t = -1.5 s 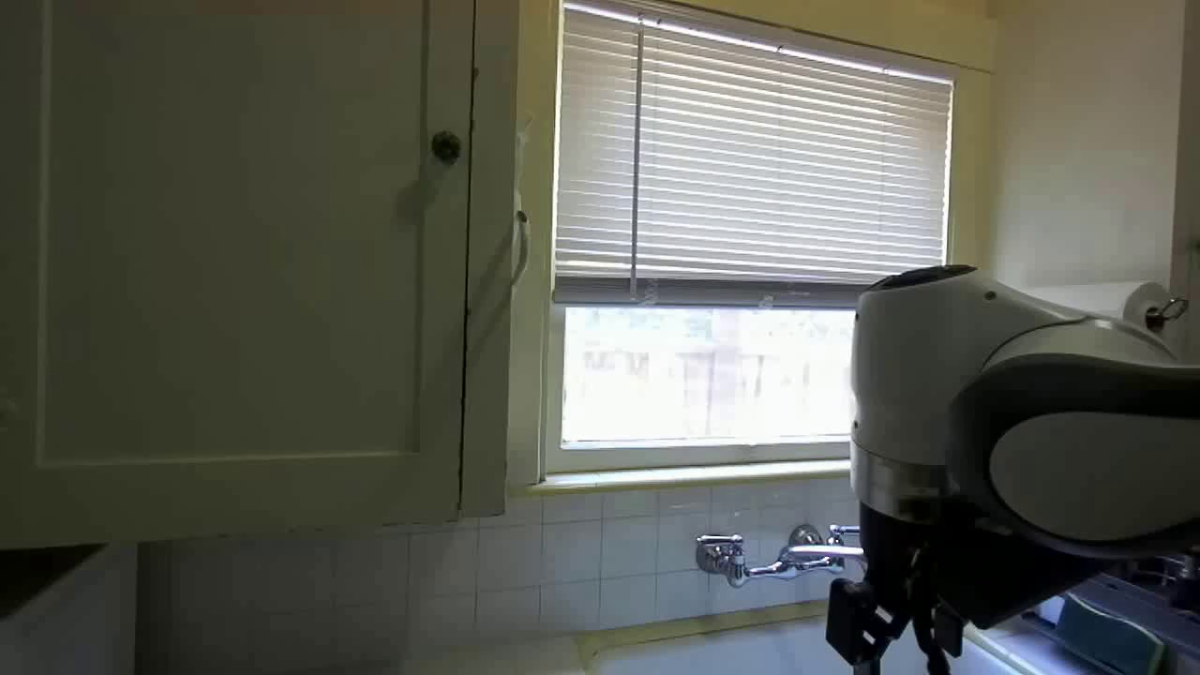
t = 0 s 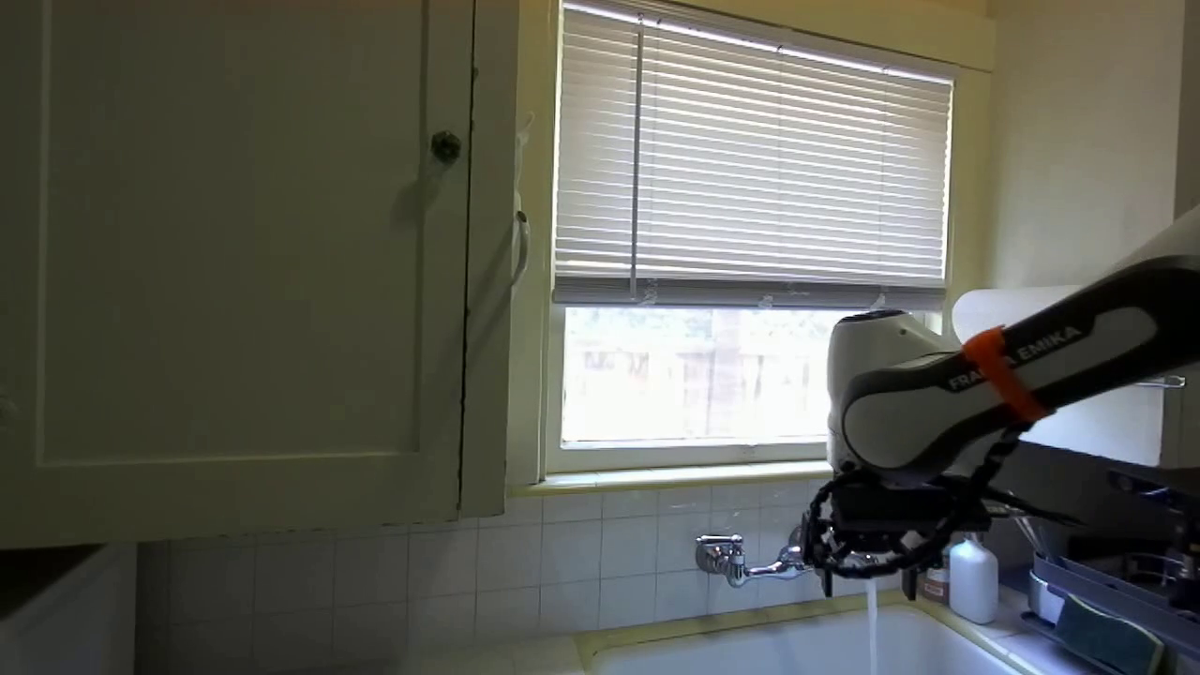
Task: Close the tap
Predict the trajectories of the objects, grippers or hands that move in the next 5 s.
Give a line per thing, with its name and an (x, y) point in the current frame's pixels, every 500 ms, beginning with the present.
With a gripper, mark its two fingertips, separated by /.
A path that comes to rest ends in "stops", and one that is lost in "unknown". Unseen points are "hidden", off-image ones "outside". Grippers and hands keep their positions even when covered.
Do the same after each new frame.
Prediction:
gripper: (907, 595)/(831, 594) (867, 536)/(804, 531) (872, 521)/(815, 517) (866, 519)/(810, 516) (873, 530)/(822, 529) (872, 553)/(854, 550) (856, 544)/(856, 544) (860, 545)/(859, 545) (862, 544)/(861, 544) (865, 538)/(865, 538) (876, 528)/(863, 527)

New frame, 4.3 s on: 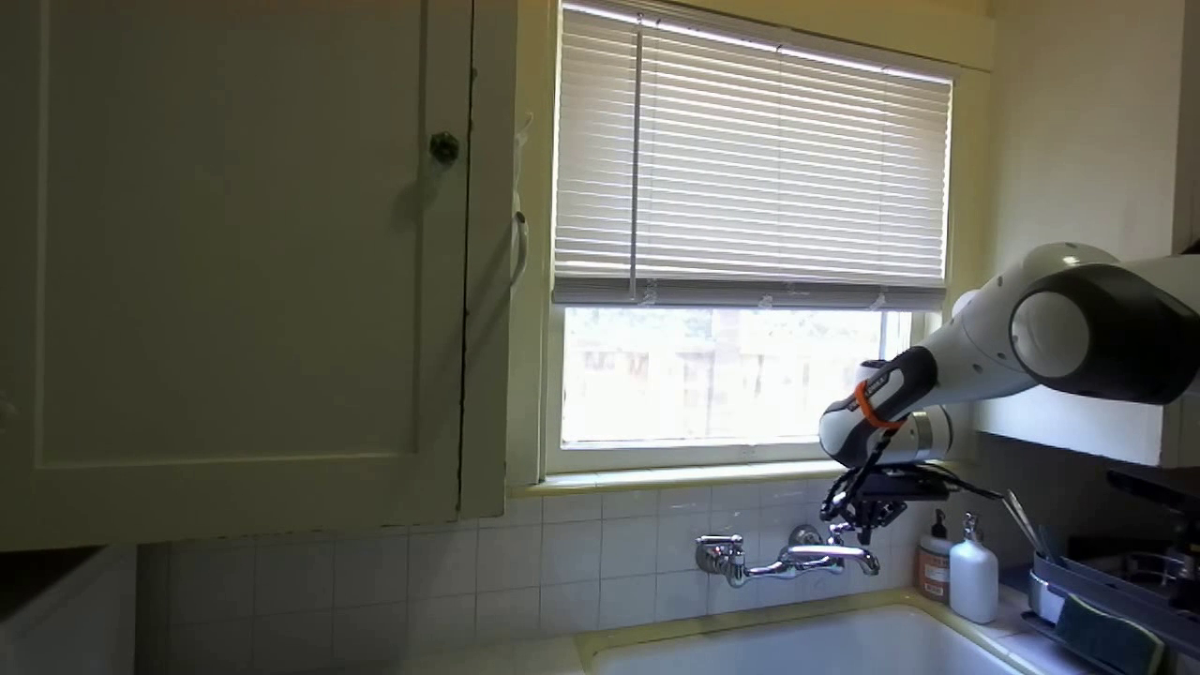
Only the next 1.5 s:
gripper: (865, 542)/(865, 542) (871, 533)/(868, 533) (879, 510)/(842, 507) (880, 507)/(818, 505)

